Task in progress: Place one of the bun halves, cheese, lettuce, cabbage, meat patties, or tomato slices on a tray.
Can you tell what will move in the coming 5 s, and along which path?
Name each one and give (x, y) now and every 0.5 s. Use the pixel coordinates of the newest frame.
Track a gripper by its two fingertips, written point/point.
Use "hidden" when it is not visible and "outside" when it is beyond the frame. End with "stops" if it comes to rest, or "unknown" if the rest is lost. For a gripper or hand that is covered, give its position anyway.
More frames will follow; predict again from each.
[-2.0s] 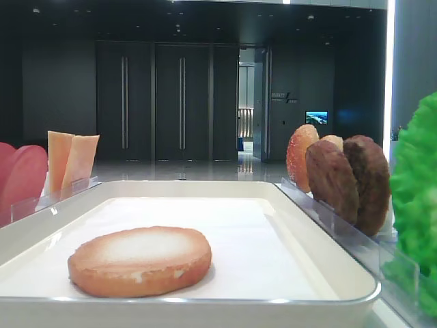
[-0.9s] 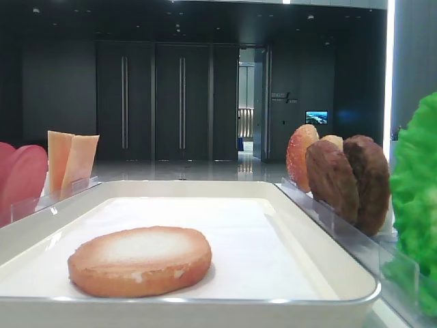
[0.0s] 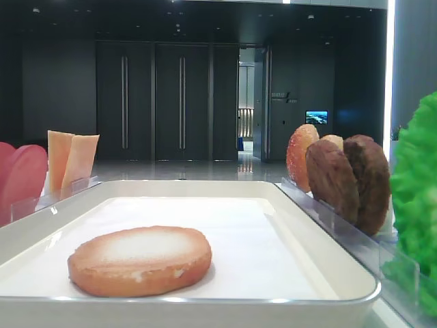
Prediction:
green lettuce leaf: (434, 186) (434, 186) (434, 186) (434, 186) (434, 186) (434, 186) (434, 186) (427, 186) (423, 184) (427, 167) (397, 105)
robot's right gripper: outside outside outside outside (401, 38)/outside (391, 65)/outside (388, 66)/outside (387, 97)/outside outside outside outside

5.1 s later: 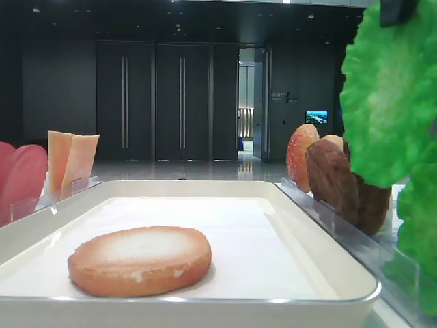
green lettuce leaf: (390, 90) (240, 30) (109, 30) (41, 73) (57, 110) (68, 151) (95, 181) (113, 197) (127, 209) (140, 220) (145, 236)
robot's right gripper: outside outside outside outside (36, 12)/(41, 17) (40, 62)/(44, 67) (77, 97)/(81, 102) (104, 117)/(108, 121) (123, 135)/(128, 139) (108, 125)/(160, 165) (159, 112)/(217, 147)

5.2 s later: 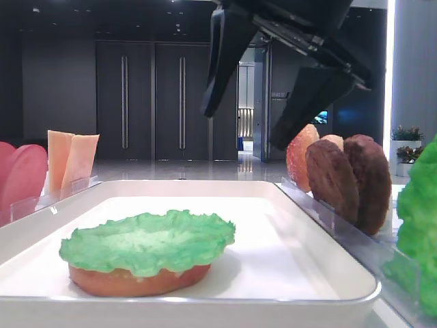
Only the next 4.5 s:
robot's right gripper: (180, 100)/(238, 133) (240, 44)/(301, 70) (373, 12)/(432, 16) (412, 19)/outside outside outside stops

